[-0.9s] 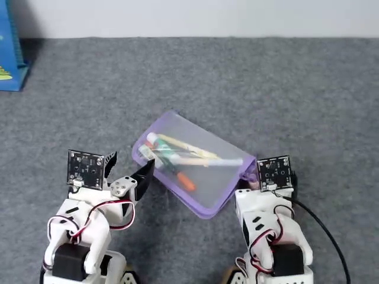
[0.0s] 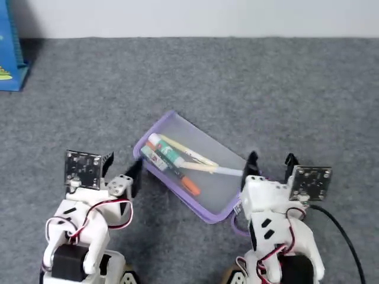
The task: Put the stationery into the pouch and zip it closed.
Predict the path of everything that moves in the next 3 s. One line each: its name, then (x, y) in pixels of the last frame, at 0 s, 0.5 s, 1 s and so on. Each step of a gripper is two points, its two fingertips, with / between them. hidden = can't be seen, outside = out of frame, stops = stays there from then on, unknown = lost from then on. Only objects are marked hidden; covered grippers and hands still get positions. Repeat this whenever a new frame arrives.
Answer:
left gripper: (113, 152)/(142, 157) (101, 168)/(110, 170) (100, 178)/(105, 180) (102, 183)/(107, 185) stops
right gripper: (254, 151)/(291, 154) (271, 176)/(285, 178) (287, 191)/(293, 192) (297, 200)/(302, 201) (300, 203)/(305, 205) (304, 206)/(308, 209) (306, 208)/(310, 211)

